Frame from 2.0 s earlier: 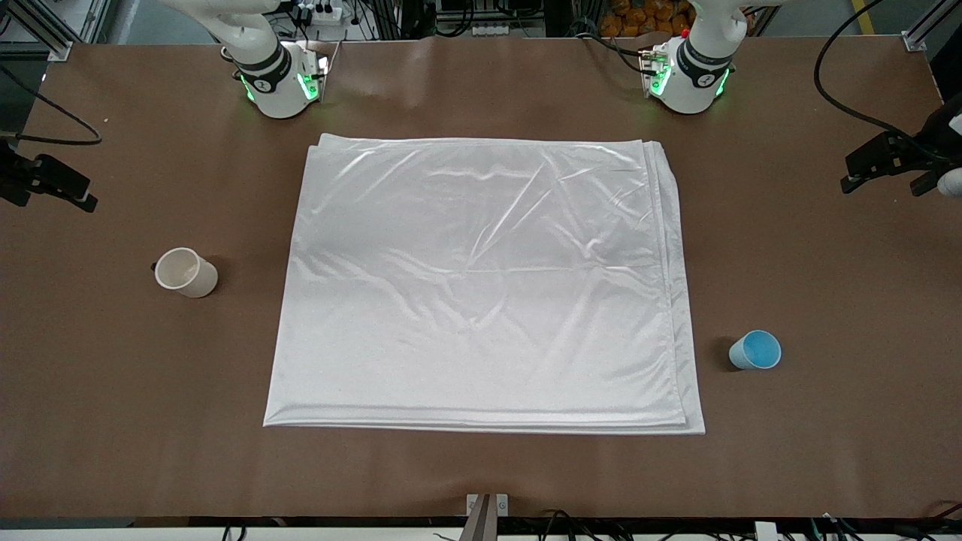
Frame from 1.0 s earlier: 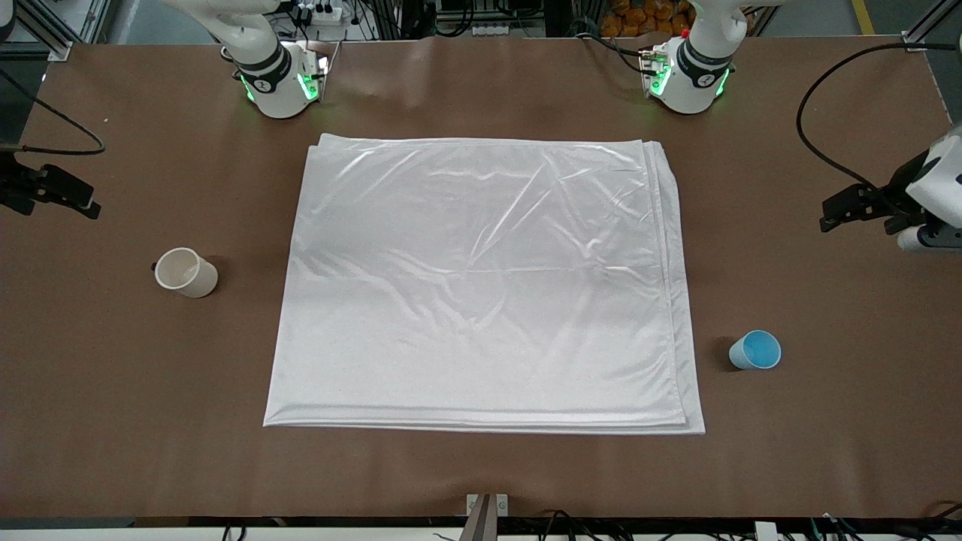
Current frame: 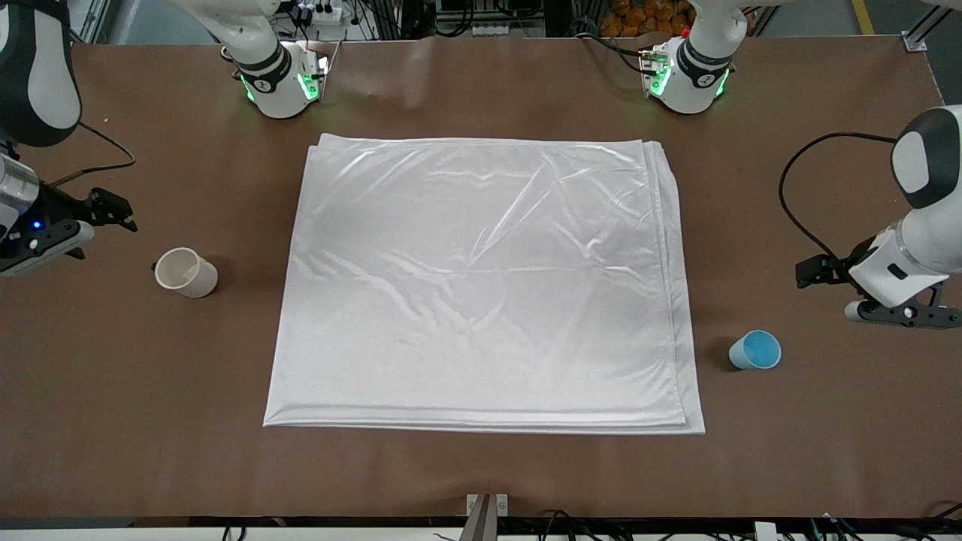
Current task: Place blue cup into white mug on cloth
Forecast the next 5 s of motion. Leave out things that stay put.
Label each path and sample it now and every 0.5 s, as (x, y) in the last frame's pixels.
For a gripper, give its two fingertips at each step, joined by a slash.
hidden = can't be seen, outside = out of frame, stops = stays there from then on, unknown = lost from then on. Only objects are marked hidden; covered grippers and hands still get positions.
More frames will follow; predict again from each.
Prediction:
white mug: (185, 272) (185, 272) (185, 272) (185, 272) (185, 272) (186, 273) (189, 275) (192, 278) (239, 274) (332, 265) (420, 255)
blue cup: (755, 350) (755, 350) (755, 350) (755, 350) (755, 350) (755, 350) (756, 348) (757, 346) (752, 344) (734, 339) (692, 330)
robot's left gripper: (801, 284)/(856, 289) (797, 296)/(851, 301) (797, 305)/(850, 309) (787, 316)/(838, 321) (777, 333)/(825, 337) (763, 340)/(808, 345) (754, 343)/(797, 347) (765, 348)/(778, 349) (778, 354)/(781, 355) (759, 343)/(761, 343) (703, 333)/(706, 333)
robot's right gripper: (83, 253)/(132, 228) (112, 271)/(143, 234) (125, 285)/(142, 244) (129, 290)/(140, 251) (138, 289)/(148, 251) (151, 284)/(160, 248) (159, 272)/(162, 261) (160, 279)/(162, 272) (199, 286)/(200, 277) (299, 276)/(299, 268) (389, 255)/(389, 247)

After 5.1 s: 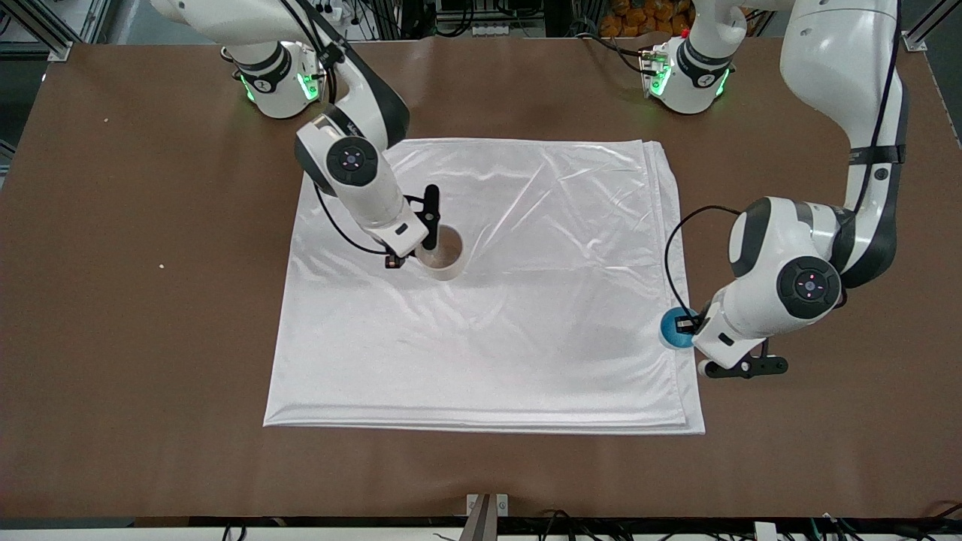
white mug: (439, 252) (475, 270) (476, 275) stops
blue cup: (681, 328) (625, 308) (579, 289) (547, 272) (524, 270) (503, 271) (481, 272) stops
robot's left gripper: (693, 330)/(695, 329) (638, 308)/(641, 308) (589, 287)/(592, 287) (564, 274)/(566, 273) (535, 268)/(537, 268) (494, 264)/(496, 263) (490, 267)/(492, 267) (486, 273)/(488, 273) (476, 276)/(494, 274) (472, 289)/(515, 281) (569, 341)/(612, 328)
robot's right gripper: (403, 256)/(404, 248) (434, 268)/(436, 260) (439, 274)/(440, 266) (435, 286)/(438, 265) (387, 292)/(401, 254) (274, 253)/(308, 211) (174, 250)/(226, 212) (127, 244)/(185, 214) (85, 222)/(149, 213) (87, 220)/(150, 215) (78, 219)/(140, 217)

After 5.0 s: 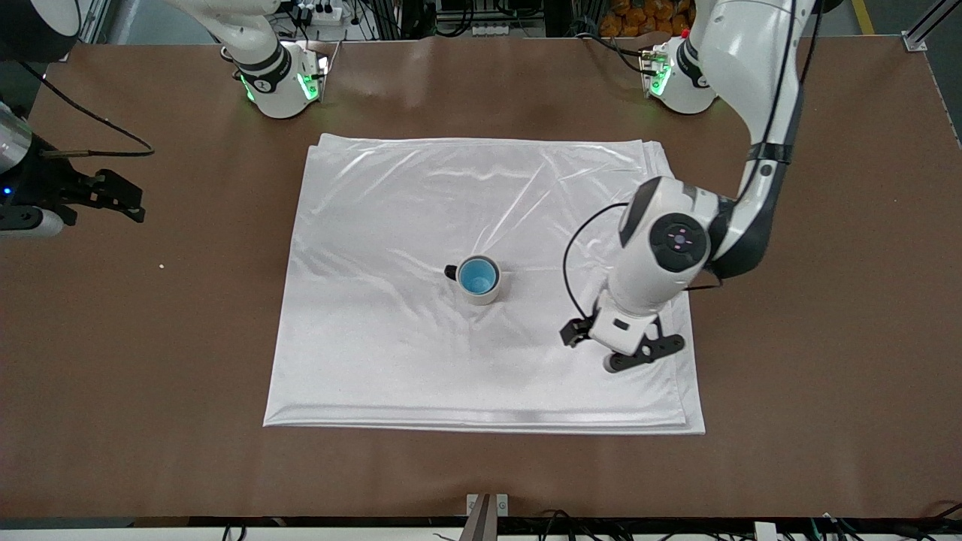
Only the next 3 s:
robot's left gripper: (572, 343)/(615, 329) (662, 340)/(708, 332) (732, 307)/(780, 302) (778, 257)/(829, 252) (807, 220)/(862, 217) (822, 212)/(883, 209) (827, 210)/(888, 207)
robot's right gripper: (77, 219)/(139, 217) (72, 221)/(135, 219) (67, 221)/(129, 220) (62, 221)/(126, 220) (62, 219)/(125, 222) (59, 224)/(123, 227) (59, 232)/(121, 235)

